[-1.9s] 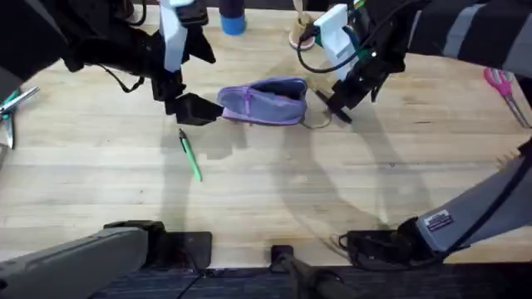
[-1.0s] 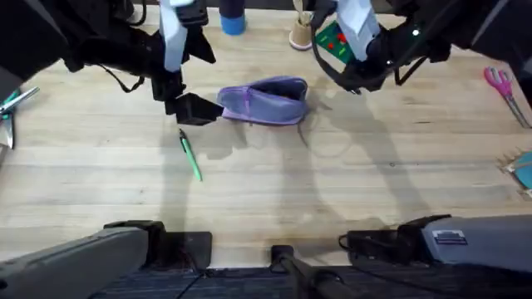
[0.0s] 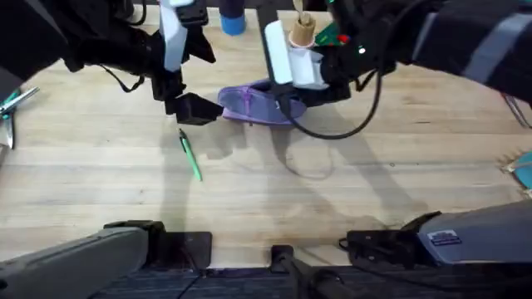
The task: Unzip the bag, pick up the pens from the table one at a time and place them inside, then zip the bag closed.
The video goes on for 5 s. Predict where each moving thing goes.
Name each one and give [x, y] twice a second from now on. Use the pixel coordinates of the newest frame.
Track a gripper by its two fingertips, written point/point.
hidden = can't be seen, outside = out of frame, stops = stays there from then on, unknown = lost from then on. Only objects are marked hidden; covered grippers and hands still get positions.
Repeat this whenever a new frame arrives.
robot's left gripper: [216, 62]/[224, 105] [216, 62]/[224, 105] [216, 62]/[224, 105] [216, 62]/[224, 105] [205, 76]/[224, 108] [198, 105]/[231, 106] [178, 125]/[215, 109] [161, 138]/[203, 121] [172, 157]/[208, 138] [173, 171]/[206, 149] [183, 164]/[196, 155]
robot's right gripper: [301, 95]/[301, 95] [271, 90]/[271, 90] [265, 104]/[265, 78] [263, 112]/[266, 73] [274, 64]/[298, 20] [287, 63]/[313, 22] [287, 63]/[313, 23] [289, 70]/[315, 31] [296, 67]/[323, 29] stops

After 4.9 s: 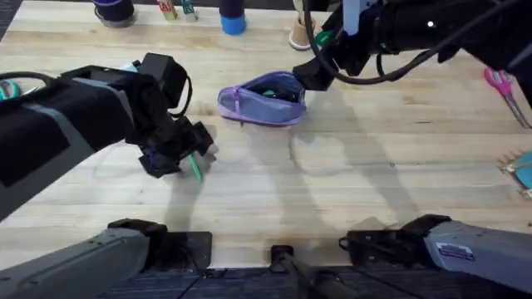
green pen: [190, 154] [186, 161] [181, 89] [233, 27] [271, 44] [291, 73] [274, 81] hidden hidden hidden hidden
robot's left gripper: [179, 167]/[199, 153] [190, 161]/[190, 161] [177, 84]/[177, 84] [233, 23]/[233, 23] [280, 37]/[280, 38] [288, 84]/[288, 84] [267, 85]/[268, 86] [259, 72]/[274, 101] [254, 48]/[272, 80] [205, 28]/[230, 55] [179, 35]/[199, 71]
robot's right gripper: [296, 66]/[323, 29] [296, 66]/[323, 29] [311, 53]/[343, 22] [340, 40]/[379, 21] [359, 74]/[400, 54] [367, 70]/[412, 48] [367, 70]/[412, 48] [367, 70]/[411, 48] [364, 68]/[408, 47] stops

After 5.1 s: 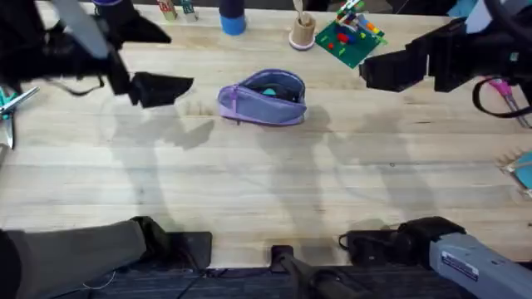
robot's left gripper: [171, 39]/[191, 76] [168, 54]/[189, 93] [182, 76]/[197, 116] stops
robot's right gripper: [364, 65]/[408, 46] [364, 62]/[408, 49] [340, 73]/[381, 55] [308, 58]/[348, 66] [281, 59]/[319, 85] [237, 67]/[280, 84] [219, 86]/[265, 95] [215, 86]/[259, 94] [208, 90]/[250, 98] [208, 91]/[247, 97] [219, 88]/[248, 94]

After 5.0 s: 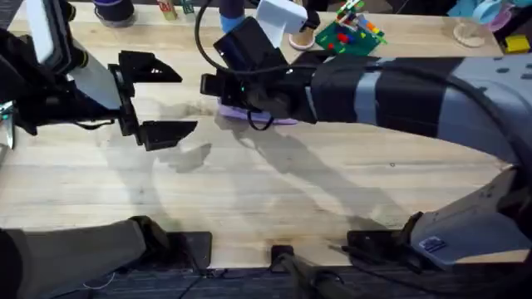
robot's left gripper: [182, 80]/[196, 119] [182, 80]/[196, 119] [182, 80]/[196, 119] [182, 80]/[196, 119] [180, 75]/[194, 116] [179, 71]/[194, 112] [200, 69]/[211, 107] [233, 65]/[239, 96] [242, 81]/[242, 81] stops
robot's right gripper: [219, 88]/[248, 94] [233, 88]/[241, 90] [236, 89]/[236, 89] [241, 66]/[241, 66] [238, 67]/[238, 67] [233, 74]/[233, 74] [233, 75]/[233, 75] [233, 75]/[233, 75] [238, 72]/[238, 72] [290, 77]/[290, 77] [316, 76]/[316, 76]

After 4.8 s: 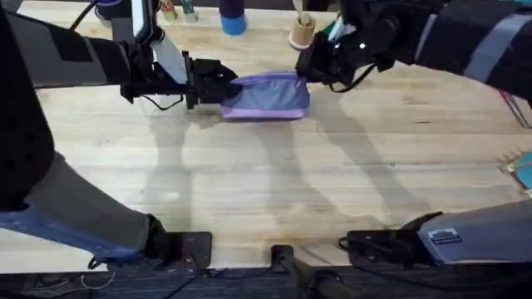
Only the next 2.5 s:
robot's left gripper: [241, 83]/[241, 83] [244, 84]/[244, 84] [245, 85]/[245, 85] [242, 84]/[242, 84] [237, 67]/[245, 99] [210, 51]/[232, 74]
robot's right gripper: [306, 75]/[306, 75] [320, 83]/[321, 83] [319, 97]/[319, 97] [326, 79]/[358, 94] [344, 51]/[383, 67] [339, 84]/[382, 81]

